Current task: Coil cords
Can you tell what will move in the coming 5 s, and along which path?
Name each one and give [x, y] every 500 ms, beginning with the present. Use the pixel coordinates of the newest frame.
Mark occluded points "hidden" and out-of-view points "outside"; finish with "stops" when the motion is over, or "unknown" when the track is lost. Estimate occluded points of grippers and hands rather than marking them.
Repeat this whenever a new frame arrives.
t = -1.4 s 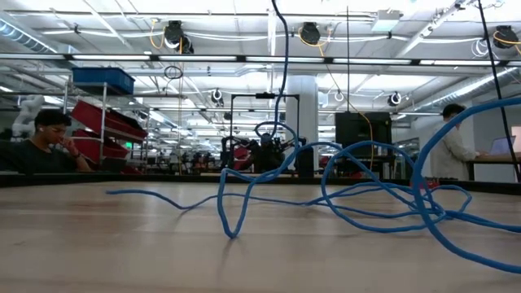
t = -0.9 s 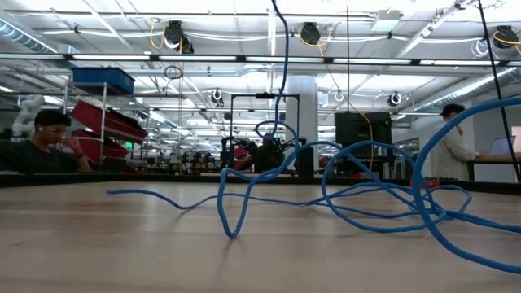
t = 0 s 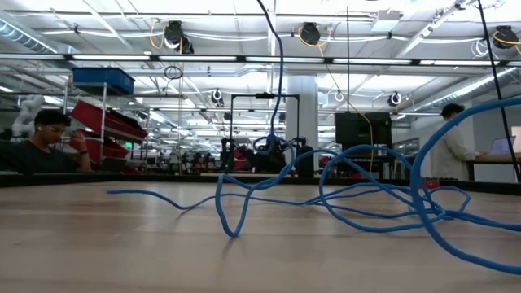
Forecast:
blue cord: [360, 184] [360, 184] [360, 184] [361, 183] [388, 174] [405, 167] [387, 174] [378, 182] [378, 189] [365, 189] [365, 180]

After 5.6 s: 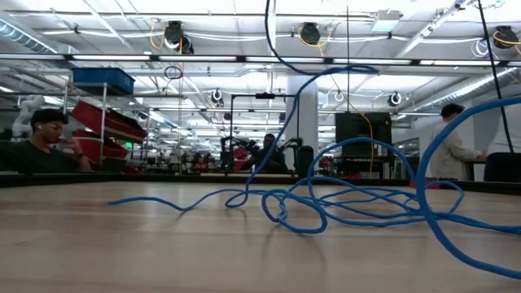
blue cord: [367, 179] [367, 181] [371, 179] [374, 177] [374, 177] [375, 187] [375, 195] [372, 192] [370, 187] stops

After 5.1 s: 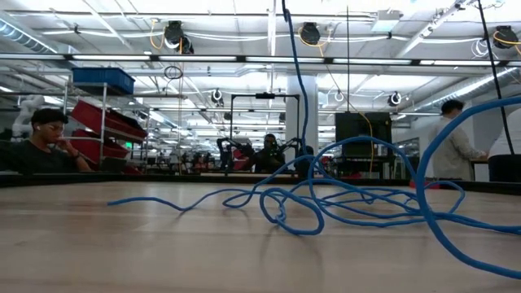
blue cord: [370, 187] [370, 187] [371, 186] [374, 178] [378, 185] stops

